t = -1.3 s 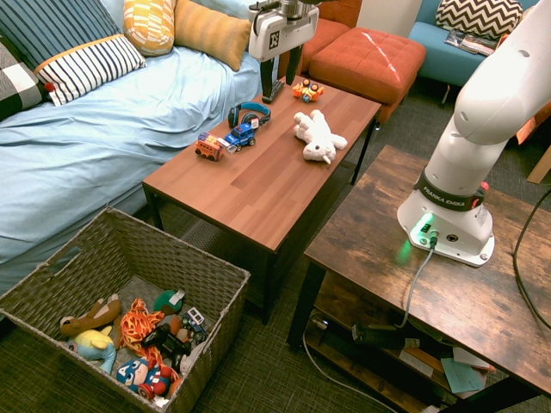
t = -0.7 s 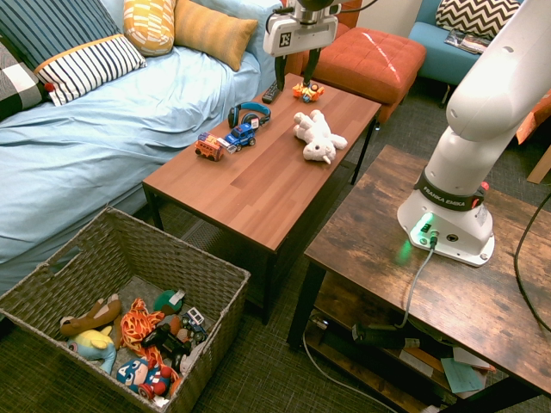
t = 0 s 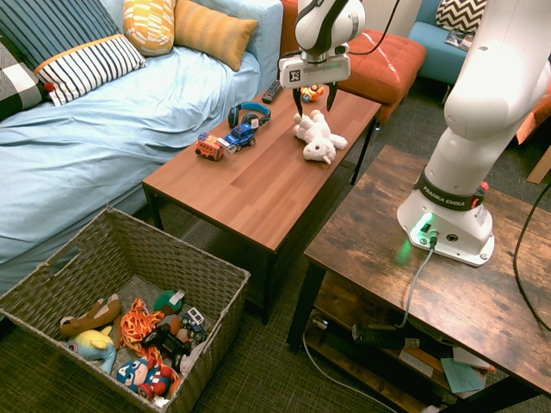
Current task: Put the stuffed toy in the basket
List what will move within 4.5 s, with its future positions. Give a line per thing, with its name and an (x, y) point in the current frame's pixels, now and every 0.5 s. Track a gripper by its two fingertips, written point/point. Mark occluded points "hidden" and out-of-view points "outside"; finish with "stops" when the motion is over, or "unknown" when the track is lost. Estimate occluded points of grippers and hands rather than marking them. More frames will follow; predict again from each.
white stuffed unicorn: (318, 137) (318, 137) (318, 137) (318, 137) (316, 137) (305, 112) (259, 104) (197, 109) (151, 161) (136, 198)
robot gripper: (301, 116)/(328, 111) (303, 126)/(329, 122) (305, 137)/(331, 134) (306, 144)/(329, 140) (307, 141)/(323, 135) (298, 115)/(312, 109) (252, 108)/(265, 100) (189, 113)/(202, 103) (140, 164)/(152, 151) (123, 201)/(135, 188)

